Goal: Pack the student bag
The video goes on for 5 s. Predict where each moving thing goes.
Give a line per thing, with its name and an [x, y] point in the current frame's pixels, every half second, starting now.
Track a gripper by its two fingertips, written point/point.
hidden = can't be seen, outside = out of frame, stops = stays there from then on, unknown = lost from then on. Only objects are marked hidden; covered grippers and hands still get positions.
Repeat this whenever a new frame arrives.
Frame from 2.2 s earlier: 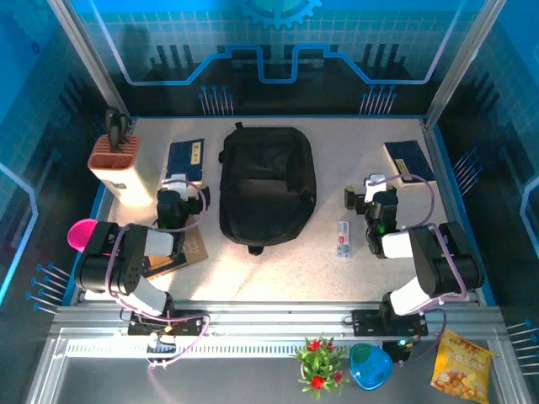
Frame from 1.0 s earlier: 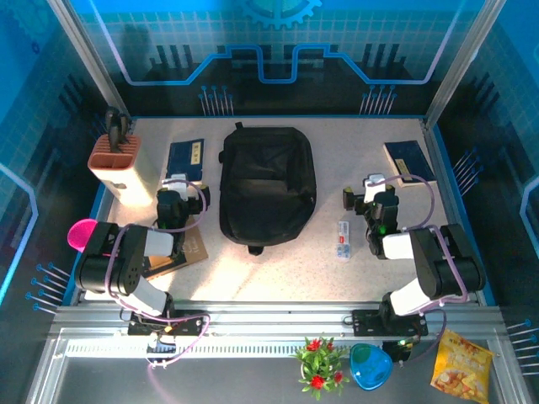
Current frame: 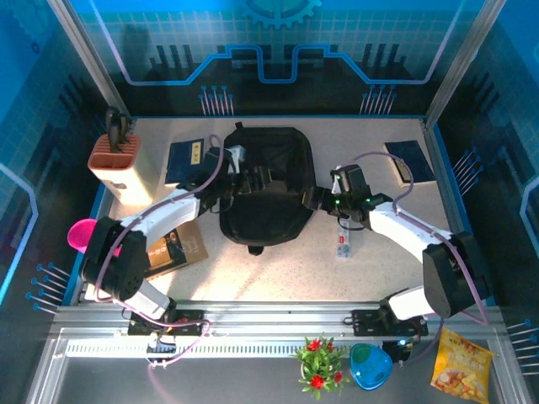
black backpack: [267, 185] [267, 185] [262, 184] [259, 182] [259, 182] [259, 182] [259, 182] [258, 182] [257, 181] [260, 174] [266, 166]
left gripper: [269, 183]/[269, 173] [294, 200]/[292, 192] [297, 201]/[295, 194] [300, 198]/[298, 191] [300, 197]/[298, 190] [300, 196]/[298, 191] [299, 196]/[297, 192] [297, 197]/[296, 195] [293, 199]/[292, 197] [283, 204]/[283, 201] [268, 209]/[269, 206]
right gripper: [305, 202]/[304, 194] [307, 189]/[307, 183] [303, 191]/[304, 182] [300, 188]/[301, 183] [299, 187]/[300, 183] [298, 187]/[300, 183] [298, 187]/[300, 183] [298, 186]/[300, 182] [299, 185]/[301, 180] [302, 180]/[303, 176] [303, 176]/[304, 172]

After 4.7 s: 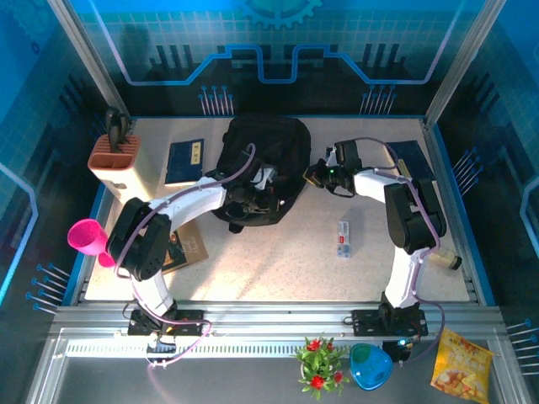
black backpack: [263, 170] [269, 163] [269, 163] [269, 163] [272, 163] [273, 162] [273, 162] [274, 163] [277, 163] stops
left gripper: [278, 205]/[278, 203] [262, 211]/[263, 209] [262, 212]/[263, 209] [256, 213]/[257, 211] [249, 212]/[250, 209] [250, 211]/[251, 209] [252, 212]/[253, 210] [251, 213]/[252, 210] [254, 213]/[254, 211] [263, 209]/[264, 206] [270, 207]/[271, 205]
right gripper: [303, 177]/[305, 173] [302, 175]/[304, 171] [289, 188]/[291, 184] [285, 198]/[287, 194] [299, 189]/[301, 185] [300, 212]/[287, 197] [291, 215]/[277, 200] [286, 210]/[282, 202] [296, 206]/[293, 199] [303, 200]/[300, 193] [302, 206]/[293, 195]

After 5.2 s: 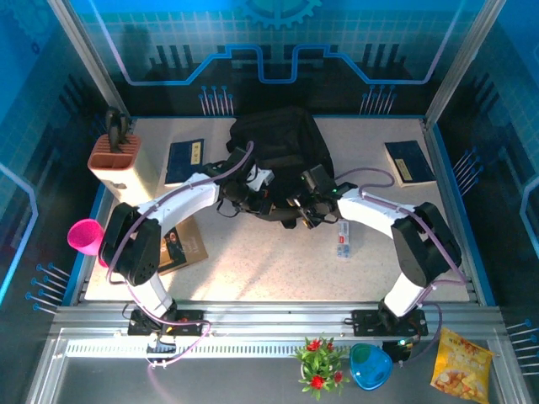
left gripper: [269, 210]/[270, 207] [265, 215]/[266, 212] [263, 217]/[264, 214] [262, 216]/[262, 213] [260, 216]/[260, 214] [257, 215]/[258, 212] [253, 210]/[254, 207] [250, 202]/[251, 199] [246, 190]/[247, 187] [237, 182]/[237, 179] [233, 185]/[232, 177]
right gripper: [301, 213]/[288, 199] [292, 206]/[294, 200] [291, 203]/[293, 198] [291, 203]/[293, 198] [291, 204]/[294, 199] [293, 204]/[296, 199] [298, 202]/[301, 197] [304, 200]/[306, 195] [307, 197]/[309, 193] [307, 198]/[307, 192] [311, 201]/[296, 187]

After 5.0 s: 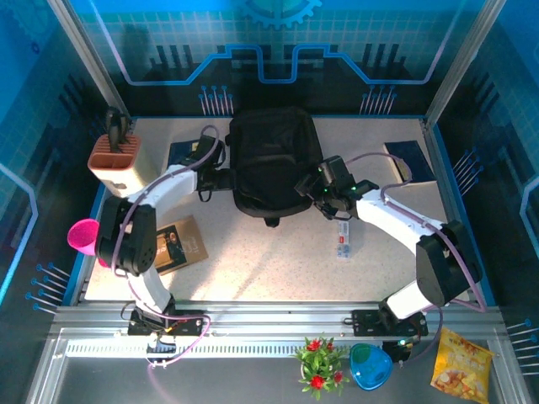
brown and black book: [168, 248] [168, 248] [180, 244] [199, 246] [208, 248] [211, 244] [216, 237] [217, 235] [217, 235] [220, 230] [223, 223]
left gripper: [233, 185]/[232, 177] [215, 218]/[212, 207] [220, 228]/[221, 213] [226, 232]/[230, 216] [210, 245]/[215, 232] [200, 247]/[205, 233] [202, 234]/[208, 220] [201, 238]/[209, 223] [197, 246]/[210, 230] [204, 240]/[212, 227] [216, 229]/[216, 222]
right gripper: [311, 201]/[296, 187] [289, 193]/[282, 182] [283, 191]/[277, 181] [269, 191]/[263, 181] [233, 211]/[227, 202] [221, 229]/[214, 222] [229, 237]/[223, 231] [233, 235]/[227, 229] [236, 231]/[230, 224] [238, 227]/[232, 220] [240, 222]/[235, 215]

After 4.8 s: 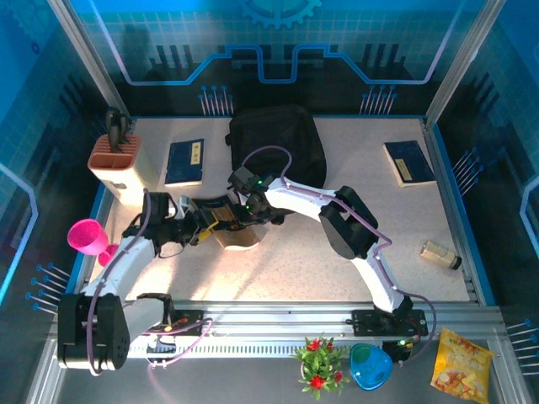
brown and black book: [224, 222] [221, 223] [211, 204] [222, 175] [226, 157] [227, 151] [237, 154] [262, 163] [309, 158] [365, 162] [375, 164]
left gripper: [215, 227]/[215, 220] [217, 232]/[217, 226] [208, 218]/[209, 213] [219, 190]/[220, 184] [224, 171]/[225, 166] [225, 166]/[227, 161] [226, 172]/[226, 165] [232, 180]/[233, 169] [266, 190]/[267, 179] [308, 197]/[311, 187] [312, 200]/[316, 191]
right gripper: [240, 222]/[235, 215] [240, 222]/[235, 214] [242, 211]/[234, 200] [264, 201]/[251, 184] [261, 200]/[250, 175] [249, 189]/[244, 166] [253, 180]/[250, 166] [275, 176]/[275, 171] [322, 170]/[322, 166] [372, 175]/[373, 171] [382, 177]/[383, 172]

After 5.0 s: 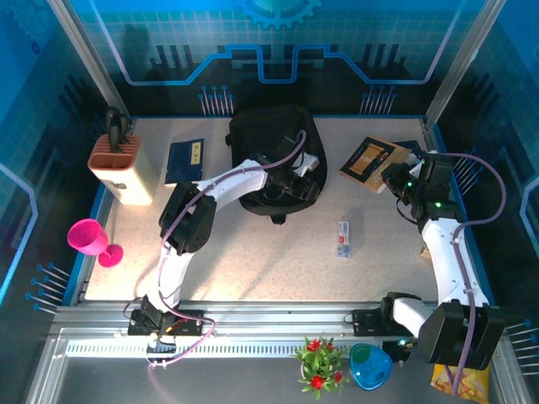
black backpack: [277, 159] [278, 159] [283, 159] [286, 162] [286, 162] [286, 162] [287, 162] [289, 164] [296, 170] [293, 164] [295, 169]
brown and black book: [375, 164] [375, 163] [366, 169] [335, 176] [332, 177] [332, 176] [332, 179] [333, 188] [320, 178] [315, 167] [313, 166]
left gripper: [312, 200]/[317, 191] [308, 194]/[310, 190] [311, 173]/[312, 169] [312, 165]/[315, 159] [299, 192]/[305, 179] [290, 198]/[295, 189] [288, 190]/[291, 185] [288, 177]/[290, 174] [295, 167]/[297, 164] [293, 176]/[296, 173] [294, 176]/[296, 173]
right gripper: [382, 177]/[383, 173] [382, 176]/[383, 172] [377, 181]/[378, 177] [351, 185]/[352, 180] [344, 182]/[346, 178] [344, 181]/[346, 177] [345, 184]/[347, 180] [344, 196]/[346, 192] [332, 183]/[334, 179] [327, 175]/[327, 170] [328, 187]/[323, 177]

